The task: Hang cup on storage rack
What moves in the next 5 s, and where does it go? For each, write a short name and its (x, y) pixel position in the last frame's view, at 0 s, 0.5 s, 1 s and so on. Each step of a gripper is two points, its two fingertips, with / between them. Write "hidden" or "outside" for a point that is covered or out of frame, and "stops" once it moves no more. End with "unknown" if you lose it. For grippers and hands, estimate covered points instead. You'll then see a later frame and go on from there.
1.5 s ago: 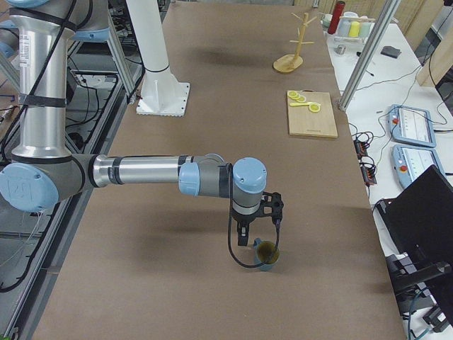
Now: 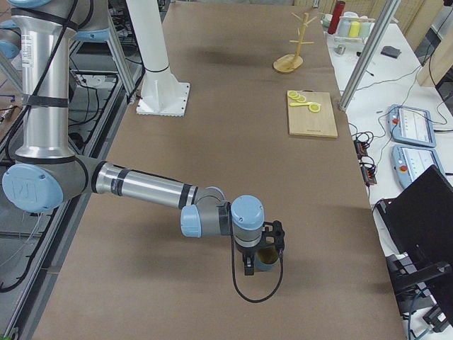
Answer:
blue cup with yellow interior: (266, 255) (266, 255) (266, 255) (266, 255) (266, 255) (266, 255) (271, 225) (276, 195) (263, 159) (246, 121) (235, 101)
robot's right gripper: (249, 243)/(250, 269) (262, 240)/(263, 267) (268, 246)/(269, 269) (265, 250)/(266, 271) (264, 254)/(265, 273) (263, 260)/(264, 270) (273, 247)/(273, 248) (276, 204)/(276, 205) (263, 164)/(263, 165) (241, 129)/(241, 129) (231, 101)/(231, 102)

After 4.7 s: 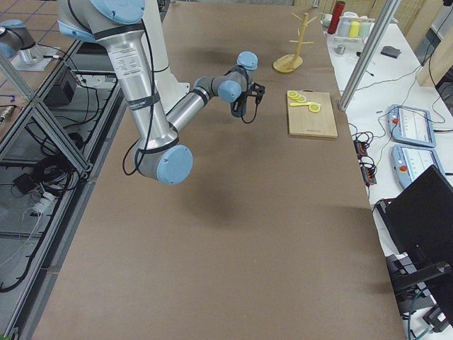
blue cup with yellow interior: (239, 106) (232, 97) (229, 94) stops
robot's left gripper: outside outside outside outside outside outside outside/(252, 1) (257, 7)/(248, 7) (256, 27)/(245, 27) (250, 43)/(238, 43) (239, 59)/(227, 61)
robot's right gripper: (237, 114)/(236, 115) (228, 99)/(228, 99) (227, 97)/(226, 98) (225, 99)/(225, 99) (225, 99)/(225, 100) (228, 93)/(224, 100) (240, 88)/(232, 100) (247, 103)/(241, 115) (251, 121)/(245, 134) (255, 141)/(252, 156) (256, 160)/(255, 177)

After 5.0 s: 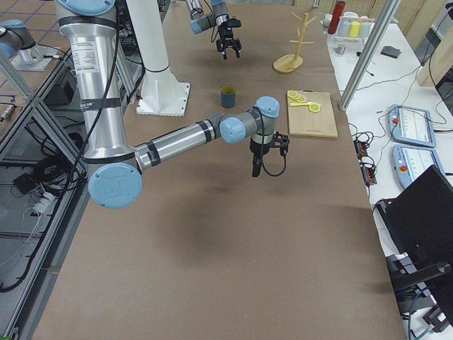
blue cup with yellow interior: (228, 96) (228, 96) (228, 96) (228, 96) (228, 96) (228, 96) (228, 96) (228, 96) (228, 94) (229, 93) (244, 82)
robot's left gripper: (239, 59)/(227, 60) (230, 70)/(218, 73) (230, 77)/(218, 81) (227, 82)/(216, 86) (227, 86)/(217, 89) (227, 87)/(217, 91) (228, 87)/(218, 90) (228, 88)/(220, 91) (226, 90)/(223, 91) (225, 87)/(223, 88) (238, 78)/(236, 78)
robot's right gripper: (256, 160)/(255, 176) (256, 179)/(256, 197) (256, 186)/(257, 205) (257, 193)/(258, 212) (257, 194)/(257, 214) (257, 194)/(257, 213) stops

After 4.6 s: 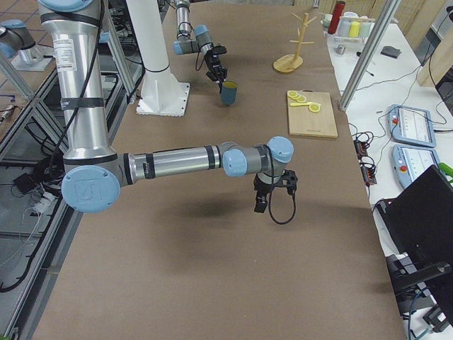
blue cup with yellow interior: (229, 93) (247, 80) (265, 67) (278, 56) (286, 48) (294, 39) (299, 32) (302, 30) (304, 29) stops
robot's left gripper: (226, 86)/(223, 87) (241, 76)/(238, 77) (259, 61)/(258, 61) (276, 50)/(276, 49) (283, 44)/(284, 42) (287, 35)/(289, 32) (292, 28)/(294, 24) (295, 26)/(297, 23) (297, 27)/(299, 23) (297, 26)/(299, 23) (298, 23)/(300, 20)
robot's right gripper: (256, 191)/(257, 211) (257, 191)/(257, 210) (257, 190)/(258, 210) (260, 189)/(261, 208) (262, 187)/(264, 206) (264, 185)/(265, 204) stops

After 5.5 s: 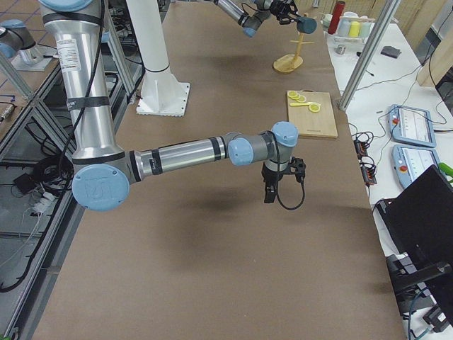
robot's left gripper: (298, 23)/(300, 19) (298, 24)/(300, 21) (297, 25)/(299, 21) (297, 25)/(299, 22) (296, 27)/(300, 20) (289, 28)/(298, 14) (282, 23)/(289, 7) (276, 19)/(279, 5) (275, 16)/(274, 8) (277, 10)/(275, 10) (282, 6)/(281, 10)

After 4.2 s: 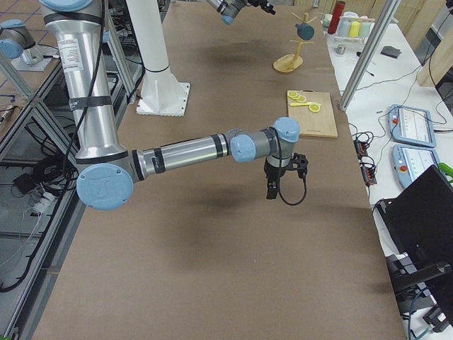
robot's left gripper: (275, 14)/(273, 9) (278, 8)/(276, 9) (283, 5)/(283, 11) (285, 5)/(285, 11) (279, 2)/(279, 7) outside/(272, 4) (260, 2)/(260, 8) (250, 5)/(250, 10) (248, 5)/(248, 10) stops
robot's right gripper: (269, 179)/(269, 198) (269, 180)/(270, 199) (269, 181)/(269, 200) (267, 183)/(268, 202) (265, 186)/(265, 205) (266, 187)/(266, 206) (264, 191)/(264, 210) (264, 197)/(263, 218) (254, 213)/(254, 236) (247, 218)/(248, 242) (246, 220)/(248, 243)

